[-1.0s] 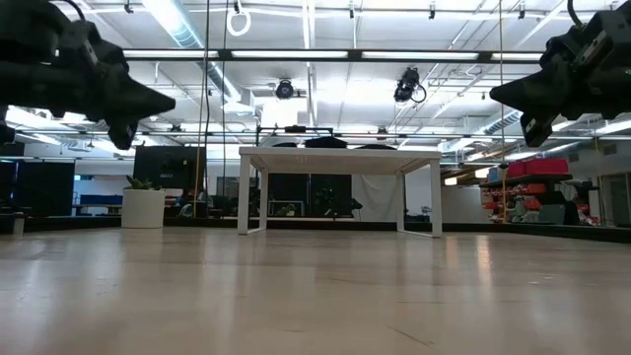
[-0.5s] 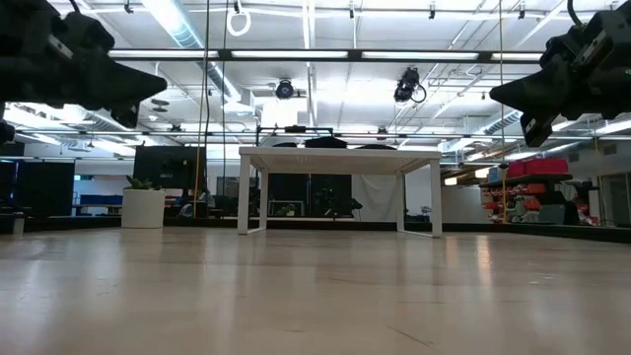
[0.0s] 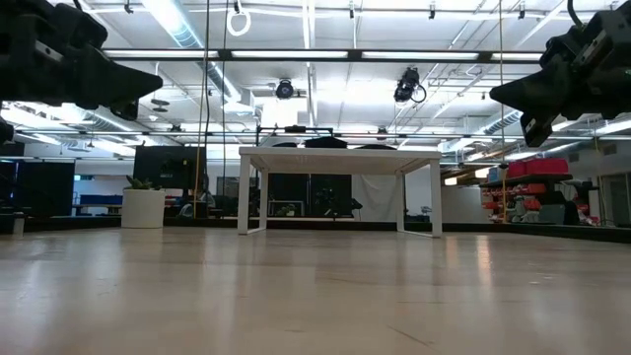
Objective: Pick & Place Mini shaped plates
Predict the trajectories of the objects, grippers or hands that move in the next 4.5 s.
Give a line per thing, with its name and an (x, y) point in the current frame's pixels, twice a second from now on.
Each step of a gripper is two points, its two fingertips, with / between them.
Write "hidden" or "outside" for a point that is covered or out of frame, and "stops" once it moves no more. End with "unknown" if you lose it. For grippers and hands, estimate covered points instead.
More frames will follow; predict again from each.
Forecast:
robot's right gripper: (492, 95)/(491, 96) (492, 95)/(491, 96) (492, 95)/(491, 96) (506, 82)/(505, 83) stops

